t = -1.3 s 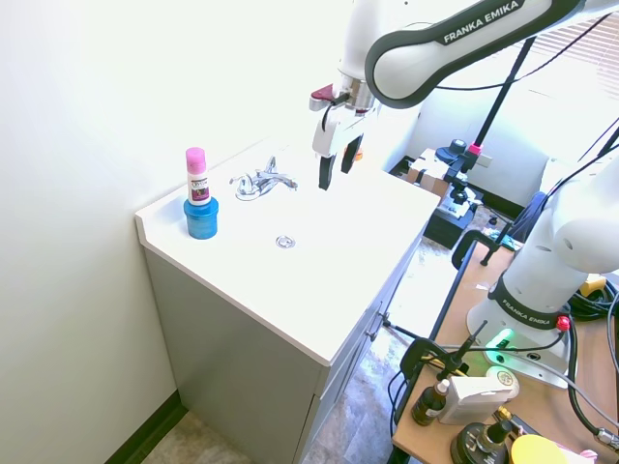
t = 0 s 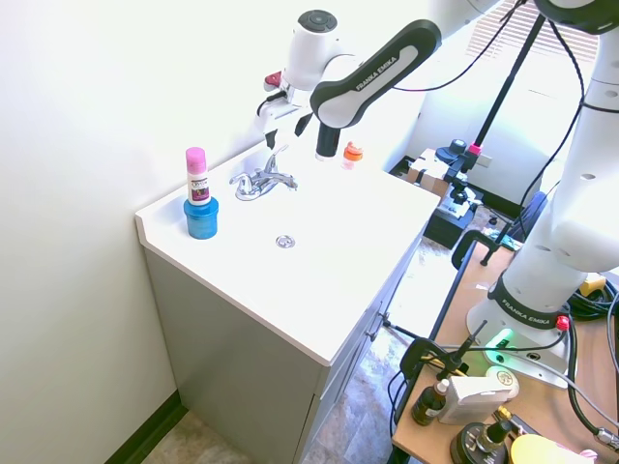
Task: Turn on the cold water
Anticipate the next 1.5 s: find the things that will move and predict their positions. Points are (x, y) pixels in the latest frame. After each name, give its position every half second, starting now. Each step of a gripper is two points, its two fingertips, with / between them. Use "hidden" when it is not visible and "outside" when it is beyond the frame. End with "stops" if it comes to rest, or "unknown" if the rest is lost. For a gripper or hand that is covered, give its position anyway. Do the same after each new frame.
robot gripper: (272, 149)/(297, 135) (280, 152)/(305, 140) (285, 156)/(311, 143) (286, 158)/(312, 145)

